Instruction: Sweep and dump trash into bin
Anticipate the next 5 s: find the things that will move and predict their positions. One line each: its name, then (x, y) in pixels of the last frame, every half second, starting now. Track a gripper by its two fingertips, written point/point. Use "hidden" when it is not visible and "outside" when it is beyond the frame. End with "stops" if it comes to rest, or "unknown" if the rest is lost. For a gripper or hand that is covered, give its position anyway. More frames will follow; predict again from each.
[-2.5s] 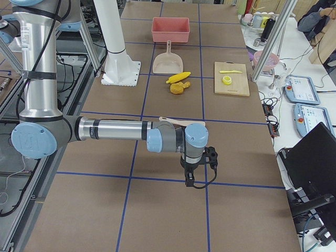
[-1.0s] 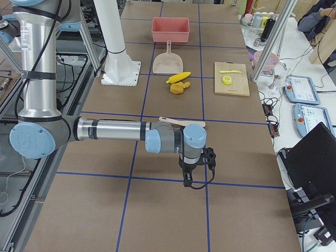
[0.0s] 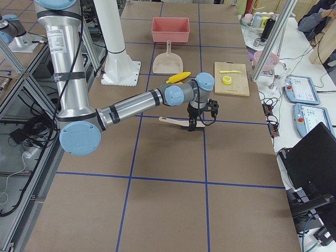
beige hand brush with black bristles: (183, 124) (183, 124) (183, 124) (184, 124) (186, 123) (188, 122) (192, 120) (198, 117) (196, 112) (195, 108) (190, 103)
robot's left gripper: outside outside (190, 1)/(186, 5) (190, 14)/(181, 18) (188, 29)/(178, 31) (181, 41)/(171, 43) (180, 43)/(169, 44) (177, 44)/(167, 45) (176, 48)/(166, 48) (174, 49)/(169, 49) (175, 48)/(171, 48)
robot's right gripper: (190, 118)/(190, 131) (181, 108)/(179, 120) (173, 113)/(171, 124) (168, 116)/(167, 127) (166, 120)/(166, 125) (167, 121)/(167, 124) (176, 119)/(176, 122) (180, 119)/(180, 122) (183, 116)/(184, 119) (178, 112)/(179, 116) (171, 95)/(171, 99)

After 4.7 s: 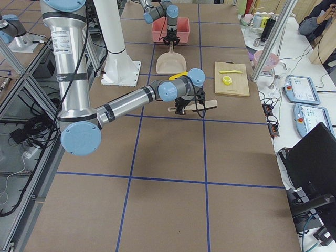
beige hand brush with black bristles: (194, 107) (187, 101) (181, 95) (175, 93) (170, 91) (167, 87) (167, 81) (170, 77) (173, 73) (177, 69) (182, 67)
beige dustpan: (171, 60) (174, 59) (177, 58) (179, 61) (181, 63) (182, 64) stops
yellow toy corn cob: (178, 78) (178, 78) (179, 78) (179, 77) (180, 77) (181, 75) (181, 71) (181, 68) (180, 66) (179, 64) (179, 67)
yellow-brown toy potato: hidden hidden hidden hidden (177, 85) (177, 82) (177, 77) (178, 75) (180, 74) (181, 73) (181, 79)
tan toy ginger root: hidden hidden (184, 85) (184, 84) (185, 84) (185, 80) (186, 76) (188, 73) (189, 70) (191, 68) (192, 70)
robot's left gripper: (174, 49)/(170, 49) (175, 47)/(172, 47) (180, 46)/(177, 46) (185, 50)/(181, 50) (185, 51)/(182, 51) stops
robot's right gripper: (175, 108)/(176, 112) (169, 89)/(169, 94) (161, 94)/(161, 98) (156, 92)/(155, 96) (152, 86)/(152, 90) (150, 85)/(150, 88) (151, 79)/(151, 83) (154, 72)/(154, 75) (156, 68)/(156, 71) (160, 65)/(160, 69) (165, 61)/(165, 65)

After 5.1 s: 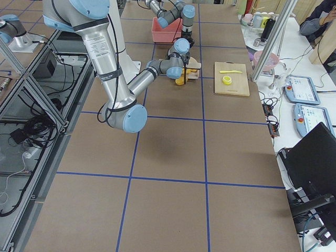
beige hand brush with black bristles: (183, 67) (183, 73) (177, 78) (171, 82) (166, 80) (166, 77) (166, 74) (169, 74) (173, 74) (177, 76) (180, 80)
yellow-brown toy potato: (181, 80) (181, 80) (181, 79) (182, 78) (182, 78) (182, 74) (185, 73) (190, 76) (193, 78) stops
robot's right gripper: (165, 62)/(165, 65) (165, 69)/(165, 73) (160, 73)/(160, 76) (154, 78)/(154, 81) (151, 76)/(151, 79) (150, 71)/(149, 74) (152, 69)/(152, 72) (155, 66)/(154, 69) (158, 65)/(157, 68) (163, 68)/(162, 71) (164, 74)/(163, 78)

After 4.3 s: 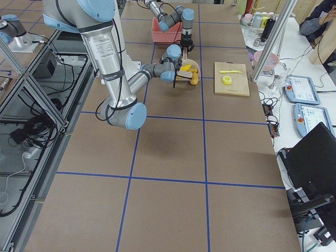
beige hand brush with black bristles: (175, 74) (178, 78) (181, 82) (183, 83) (185, 84) (185, 80) (184, 75) (183, 70) (183, 65) stops
yellow-brown toy potato: (194, 79) (194, 78) (194, 77) hidden hidden hidden hidden hidden hidden (187, 72) (184, 78)
robot's right gripper: (160, 67)/(159, 70) (164, 70)/(163, 73) (165, 80)/(165, 83) (171, 87)/(172, 90) (172, 86)/(173, 90) (167, 83)/(168, 86) (167, 76)/(168, 79) (169, 67)/(170, 70) (169, 59)/(169, 62) (166, 60)/(166, 63) (166, 62)/(166, 65)

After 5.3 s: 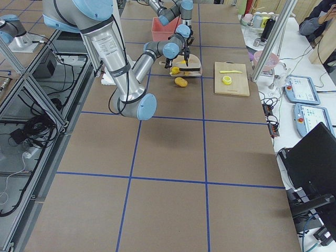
beige hand brush with black bristles: (182, 67) (180, 70) (178, 74) (175, 77) (171, 79) (167, 80) (164, 82) (164, 81) (166, 79) (168, 75) (170, 71)
beige dustpan: (186, 62) (186, 62) (186, 61) (185, 61) (181, 64) (178, 67) stops
yellow toy corn cob: (178, 68) (178, 67) (178, 65) (178, 65) (175, 68) (172, 70) (172, 71) stops
tan toy ginger root: (191, 66) (190, 66) (189, 66) (187, 66) (184, 69) (182, 72) (181, 72) (182, 72) (182, 72) (184, 73) (186, 73)
robot's left gripper: (187, 50)/(183, 50) (187, 50)/(183, 50) (187, 47)/(184, 47) (184, 50)/(180, 51) (178, 56)/(174, 56) stops
robot's right gripper: (166, 65)/(166, 68) (164, 68)/(164, 71) (163, 72)/(163, 75) (158, 78)/(158, 81) (152, 79)/(152, 82) (151, 75)/(150, 78) (149, 78)/(148, 81) (147, 78)/(146, 81) (150, 74)/(149, 76) (151, 69)/(150, 72) (154, 64)/(153, 67)

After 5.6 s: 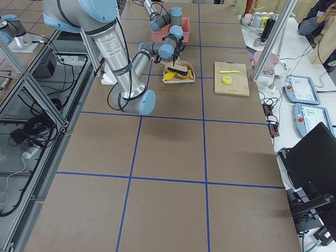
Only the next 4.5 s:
beige hand brush with black bristles: (173, 66) (174, 68) (175, 70) (179, 78) (186, 91) (189, 107) (191, 126) (190, 132) (189, 137) (189, 140)
beige dustpan: (178, 69) (180, 69) (181, 70) (183, 68) (185, 66) (189, 57) (194, 43) (190, 31) (187, 18) (185, 12)
yellow toy corn cob: (171, 75) (173, 75) (174, 75) (176, 73) (177, 71) (180, 62) (186, 48) (183, 35) (180, 22) (178, 15)
yellow-brown toy potato: (182, 75) (182, 75) (183, 75) hidden hidden hidden (197, 45) (194, 32) (190, 19) (188, 13)
tan toy ginger root: (189, 74) (190, 74) (191, 74) (193, 73) (195, 70) (199, 60) (204, 45) (200, 32) (196, 19) (194, 12)
robot's left gripper: (180, 57)/(176, 58) (181, 57)/(177, 58) (181, 57)/(177, 58) (182, 58)/(178, 59) (182, 57)/(178, 58) (183, 52)/(179, 52) (187, 36)/(184, 38) (186, 21)/(182, 22) (178, 10)/(174, 11) (172, 4)/(169, 5)
robot's right gripper: (156, 60)/(155, 63) (158, 61)/(157, 63) (159, 63)/(158, 65) (162, 72)/(161, 74) (168, 88)/(168, 90) (171, 111)/(172, 114) (172, 123)/(171, 127) (172, 131)/(171, 135) (171, 133)/(170, 137) (170, 135)/(170, 138)

